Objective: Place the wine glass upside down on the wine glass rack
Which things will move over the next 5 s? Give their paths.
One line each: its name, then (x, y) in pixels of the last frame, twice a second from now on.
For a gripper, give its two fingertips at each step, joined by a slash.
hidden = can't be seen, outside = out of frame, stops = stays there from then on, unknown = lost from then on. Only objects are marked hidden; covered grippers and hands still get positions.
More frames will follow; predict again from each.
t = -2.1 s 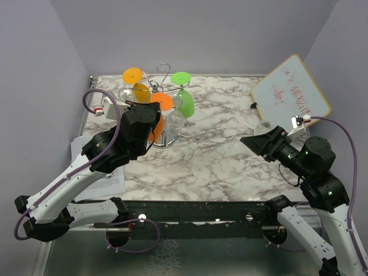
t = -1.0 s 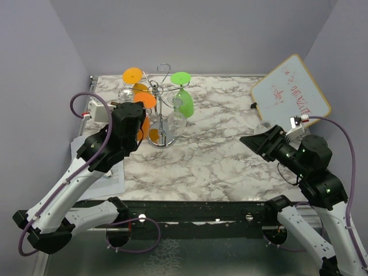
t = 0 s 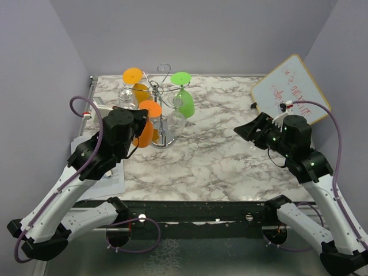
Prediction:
clear wine glass: (260, 135) (260, 135) (260, 135) (260, 135) (260, 133) (260, 120) (269, 93) (269, 88) (264, 89) (260, 89) (258, 89)
robot's left gripper: (146, 111)/(146, 110) (146, 120)/(153, 110) (145, 124)/(163, 122) (163, 112)/(181, 124) (182, 116)/(196, 130) (207, 114)/(218, 124) (230, 104)/(241, 102) (238, 91)/(245, 82) (243, 86)/(249, 76) (254, 74)/(255, 73) (254, 72)/(254, 72)
robot's right gripper: (236, 129)/(246, 134) (236, 125)/(246, 131) (245, 113)/(260, 119) (253, 120)/(265, 124) (256, 121)/(257, 121) (260, 111)/(260, 111) (280, 94)/(280, 94) (280, 95)/(280, 95) (278, 97)/(278, 97) (276, 99)/(276, 99) (275, 102)/(276, 104)

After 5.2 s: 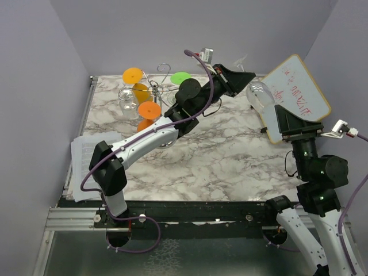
clear wine glass: (256, 89) (250, 92) (245, 96) (240, 100) (245, 100) (250, 105) (248, 107) (245, 101) (239, 86) (213, 60) (182, 51)
robot's left gripper: (252, 72)/(252, 72) (250, 79)/(250, 80) (249, 95)/(249, 95) (247, 102)/(248, 103) (239, 94)/(247, 114) (237, 100)/(243, 106) (242, 101)/(244, 102) (242, 96)/(242, 96) (239, 80)/(239, 80) (206, 42)/(206, 42) (177, 34)/(177, 34)
robot's right gripper: (278, 104)/(280, 108) (280, 94)/(286, 98) (248, 90)/(253, 94) (248, 93)/(248, 93) (253, 94)/(253, 94) (256, 98)/(256, 98) (255, 100)/(255, 100) (252, 95)/(252, 95) (247, 89)/(254, 91) (256, 90)/(264, 93) (254, 93)/(262, 96)

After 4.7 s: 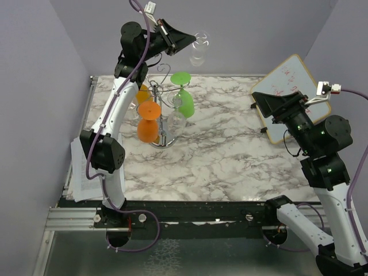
clear wine glass: (199, 49) (171, 52) (159, 58) (156, 62) (153, 69) (155, 74) (159, 77) (165, 75) (164, 69) (159, 74) (158, 78)
robot's left gripper: (194, 36)/(194, 36) (165, 36)/(165, 36) (150, 44)/(150, 44) (148, 47)/(148, 47) (143, 53)/(143, 53) (146, 61)/(146, 61) (152, 63)/(152, 63) (161, 61)/(161, 61) (159, 53)/(159, 53) (155, 59)/(155, 59) (153, 63)/(155, 60)
robot's right gripper: (255, 92)/(263, 94) (254, 93)/(262, 96) (255, 94)/(262, 98) (257, 94)/(264, 98) (257, 95)/(264, 99) (256, 96)/(263, 100) (256, 96)/(263, 100) (257, 95)/(263, 100) (258, 96)/(264, 101) stops

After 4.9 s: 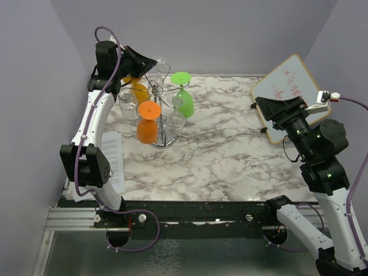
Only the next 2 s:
clear wine glass: (158, 78) (161, 79) (163, 81) stops
robot's left gripper: (154, 62)/(155, 61) (149, 64)/(153, 57) (141, 59)/(146, 53) (111, 79)/(133, 76) (89, 127)/(114, 122)
robot's right gripper: (259, 97)/(265, 102) (260, 98)/(266, 103) (260, 100)/(267, 105) (267, 116)/(281, 123) (287, 124)/(309, 132)

